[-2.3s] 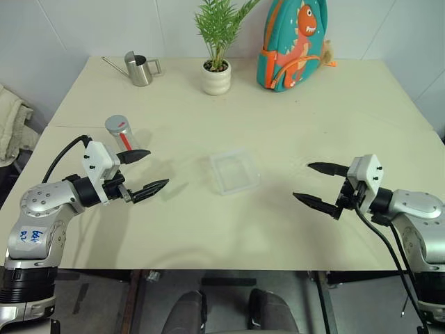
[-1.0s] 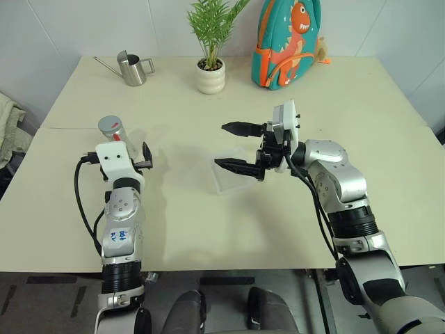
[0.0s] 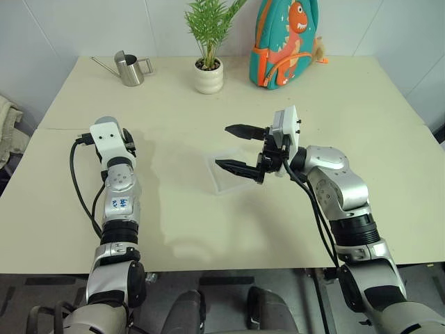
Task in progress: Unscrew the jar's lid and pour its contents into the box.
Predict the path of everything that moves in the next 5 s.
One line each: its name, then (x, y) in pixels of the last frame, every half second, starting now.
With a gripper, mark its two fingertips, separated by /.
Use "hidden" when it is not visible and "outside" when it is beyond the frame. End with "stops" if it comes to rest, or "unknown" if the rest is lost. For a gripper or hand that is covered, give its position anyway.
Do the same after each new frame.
silver jar with red stripe: (115, 140) (127, 133) (171, 153) (191, 163) (200, 166) (200, 169) (202, 174) (203, 166) (203, 164) (201, 166) (201, 168)
gray lid with red mark: (106, 126) (119, 116) (166, 135) (188, 144) (197, 146) (199, 149) (200, 152) (201, 145) (201, 145) (199, 148) (199, 150)
left gripper: (99, 131)/(124, 128) (113, 121)/(138, 121) (162, 138)/(183, 151) (183, 145)/(203, 163) (193, 148)/(213, 167) (201, 151)/(217, 171) (207, 156)/(220, 179) (205, 149)/(219, 172) (203, 147)/(219, 170) (203, 150)/(218, 171) (203, 151)/(218, 172)
right gripper: (225, 129)/(215, 161) (227, 126)/(216, 156) (201, 124)/(190, 156) (190, 126)/(180, 155) (186, 130)/(179, 156) (180, 134)/(184, 162) (176, 128)/(188, 167) (177, 123)/(183, 164) (194, 115)/(194, 156) (219, 107)/(217, 144) (222, 102)/(221, 140)

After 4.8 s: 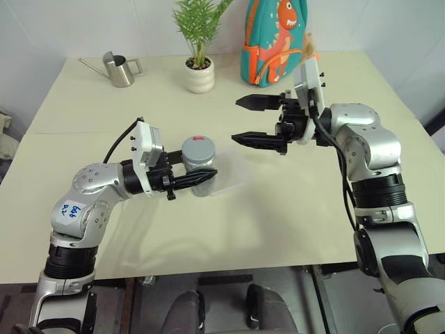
right gripper: (235, 102)/(231, 136) (203, 106)/(204, 146) (179, 120)/(177, 160) (192, 122)/(193, 160) (191, 122)/(193, 161) (190, 122)/(192, 161) (186, 125)/(187, 164) (189, 125)/(191, 164) (192, 126)/(194, 164) (193, 126)/(196, 164) (189, 131)/(191, 164)

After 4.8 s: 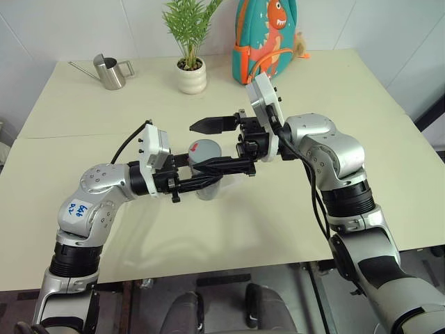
silver jar with red stripe: (206, 172) (205, 170) (198, 168) (193, 159) (187, 142) (194, 126) (207, 113) (193, 114) (179, 115) (89, 147) (68, 162)
gray lid with red mark: (204, 152) (204, 151) (255, 138) (270, 154) (283, 164) (288, 165) (292, 165) (289, 164) (286, 164) (285, 164) (283, 164)
left gripper: (208, 154)/(223, 175) (207, 152)/(222, 173) (200, 152)/(215, 172) (195, 143)/(209, 162) (191, 127)/(204, 144) (201, 119)/(213, 132) (214, 111)/(223, 109) (197, 111)/(207, 105) (180, 111)/(190, 101) (80, 138)/(98, 135) (54, 150)/(86, 150)
right gripper: (189, 128)/(192, 166) (188, 134)/(191, 160) (248, 127)/(241, 140) (275, 137)/(261, 151) (291, 145)/(277, 167) (285, 155)/(273, 181) (283, 156)/(269, 180) (279, 155)/(266, 180) (275, 155)/(263, 180) (273, 149)/(263, 177) (273, 147)/(263, 175)

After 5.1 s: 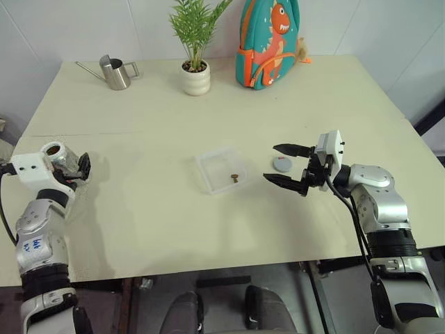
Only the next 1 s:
silver jar with red stripe: (66, 164) (61, 167) (56, 170)
left gripper: (53, 152)/(87, 152) (95, 159)/(121, 176) (137, 166)/(155, 199)

